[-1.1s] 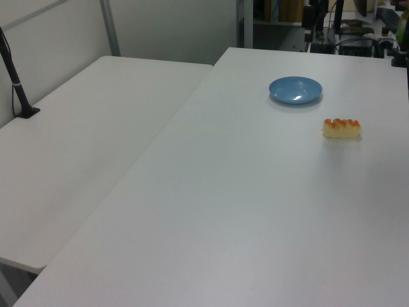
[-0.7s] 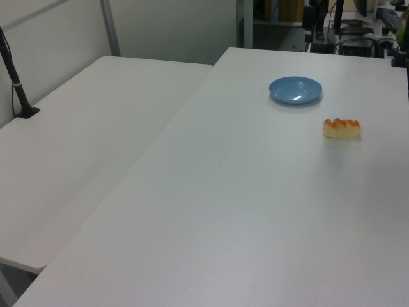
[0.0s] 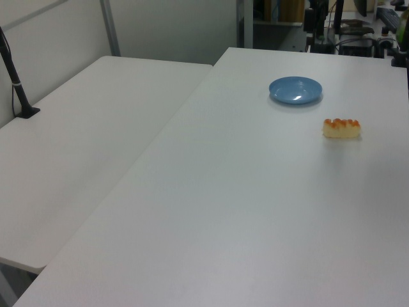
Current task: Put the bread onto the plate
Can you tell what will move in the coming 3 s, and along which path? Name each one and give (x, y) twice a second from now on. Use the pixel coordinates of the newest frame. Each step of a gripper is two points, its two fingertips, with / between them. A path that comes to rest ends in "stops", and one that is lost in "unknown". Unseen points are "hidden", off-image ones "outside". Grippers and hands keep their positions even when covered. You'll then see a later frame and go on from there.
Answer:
yellow bread with orange topping: (342, 129) (342, 129) (342, 129) (341, 128) (336, 120) (317, 75) (304, 84)
gripper: (319, 34)/(310, 45) (330, 73)/(328, 86) (336, 105)/(340, 121) (337, 118)/(342, 130) (333, 117)/(335, 122) (318, 67)/(317, 71) (302, 80)/(299, 85)

